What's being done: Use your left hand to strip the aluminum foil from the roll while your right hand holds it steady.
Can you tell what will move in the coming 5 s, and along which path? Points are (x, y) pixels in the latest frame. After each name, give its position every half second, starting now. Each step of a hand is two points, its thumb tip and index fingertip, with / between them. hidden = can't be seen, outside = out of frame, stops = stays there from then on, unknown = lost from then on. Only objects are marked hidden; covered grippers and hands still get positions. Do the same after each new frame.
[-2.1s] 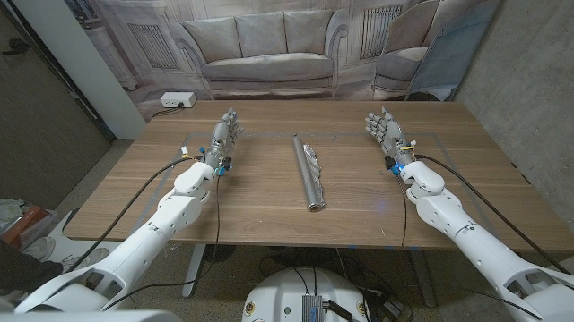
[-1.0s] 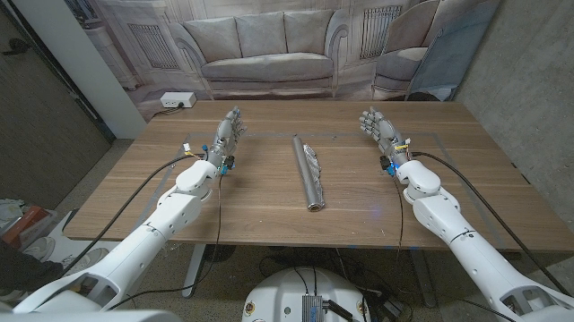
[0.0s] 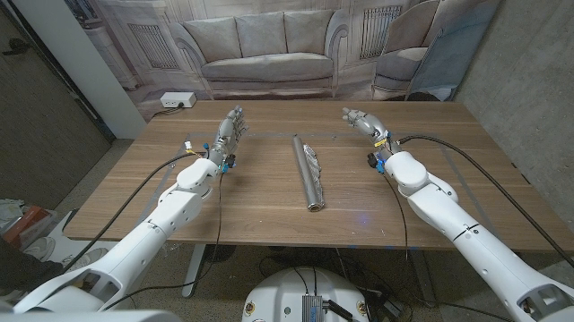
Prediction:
right hand: (343, 109)/(344, 115) (337, 114)/(340, 119) (331, 119)/(335, 122) (324, 124)/(330, 126) (317, 128)/(325, 131) (310, 134)/(321, 138) (306, 139)/(317, 143) (301, 146)/(314, 146) (296, 152)/(311, 149) (294, 158)/(309, 152) (295, 160)/(308, 155)

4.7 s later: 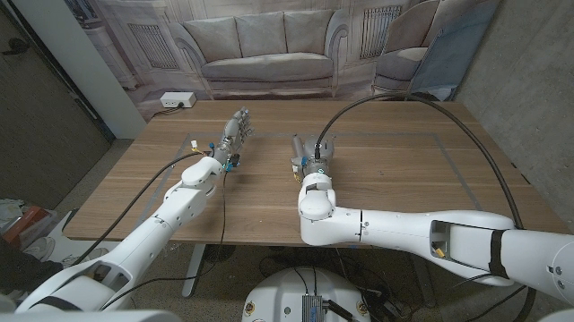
aluminum foil roll: (308, 172) (308, 172) (307, 172) (305, 173) (304, 173) (305, 171) (306, 167) (304, 165) (301, 163) (297, 162) (291, 159)
right hand: (294, 159)/(309, 154) (295, 161)/(308, 157) (295, 162)/(306, 158) (295, 162)/(304, 159) (294, 162)/(303, 159) (295, 159)/(304, 157) (295, 157)/(305, 155) (294, 152)/(303, 152) (294, 148)/(300, 150) (296, 145)/(299, 150) (298, 141)/(297, 148)

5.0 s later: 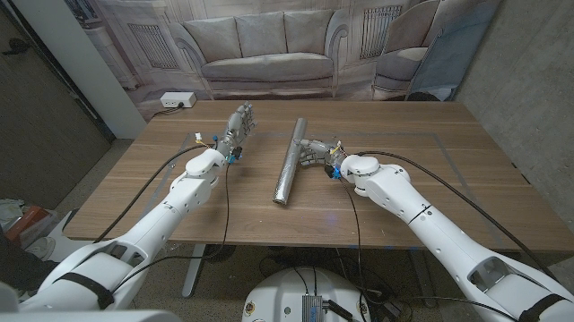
aluminum foil roll: (291, 159) (290, 158) (290, 158) (287, 158) (285, 151) (283, 145) (280, 140) (281, 136) (286, 133) (302, 134) (314, 135)
right hand: (298, 141)/(297, 148) (299, 141)/(297, 148) (299, 141)/(296, 148) (296, 142)/(293, 149) (295, 136)/(292, 145) (295, 131)/(291, 140) (294, 127)/(291, 136) (296, 124)/(291, 133) (299, 122)/(293, 132) (303, 122)/(291, 132) (306, 121)/(289, 132)

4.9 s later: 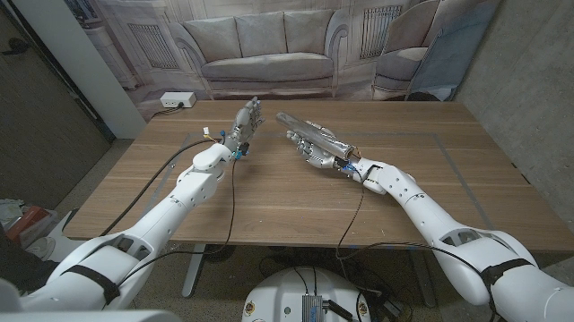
left hand: (256, 97)/(260, 101) (256, 96)/(261, 101) (257, 96)/(262, 100) (266, 95)/(264, 93) (275, 94)/(266, 83) (278, 103)/(275, 83) (281, 112)/(284, 83) (287, 115)/(293, 92) (290, 114)/(295, 101) (290, 111)/(292, 104) (290, 108)/(291, 102)

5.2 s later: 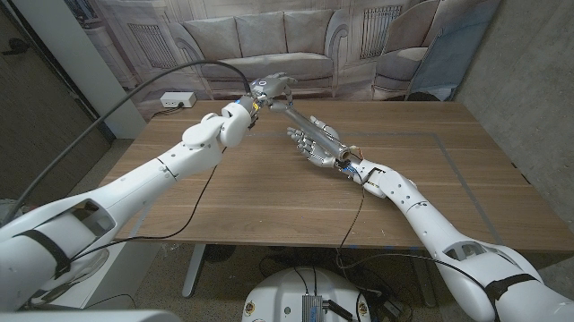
aluminum foil roll: (316, 133) (317, 133) (317, 132) (313, 133) (309, 133) (305, 134) (305, 135) (304, 133) (303, 131) (305, 128) (308, 126)
left hand: (291, 107)/(291, 102) (294, 104)/(295, 99) (298, 96)/(298, 91) (297, 92)/(298, 88) (297, 89)/(298, 86) (296, 86)/(297, 83) (297, 83)/(298, 80) (298, 80)/(299, 77) (299, 72)/(300, 68) (302, 65)/(302, 61) (305, 58)/(305, 54)
right hand: (311, 116)/(288, 128) (311, 116)/(288, 128) (312, 117)/(288, 127) (315, 120)/(287, 130) (317, 124)/(286, 133) (318, 127)/(286, 136) stops

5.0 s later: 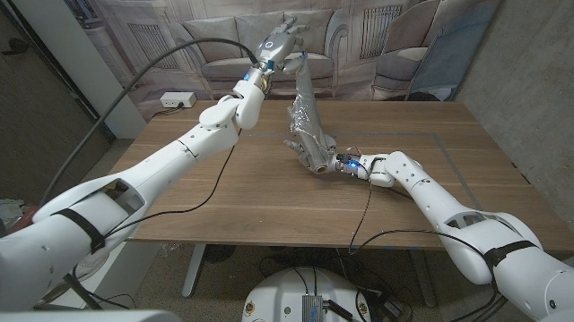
aluminum foil roll: (308, 126) (309, 124) (311, 122) (311, 121) (311, 118) (312, 116) (312, 115) (312, 115) (311, 115) (311, 118) (308, 121)
left hand: (305, 58)/(305, 54) (308, 52)/(309, 46) (309, 45)/(309, 39) (310, 42)/(310, 37) (311, 36)/(312, 30) (311, 29)/(312, 23) (310, 21)/(311, 15) (308, 19)/(309, 11) (305, 18)/(307, 11) (307, 19)/(306, 3) (312, 17)/(289, 0)

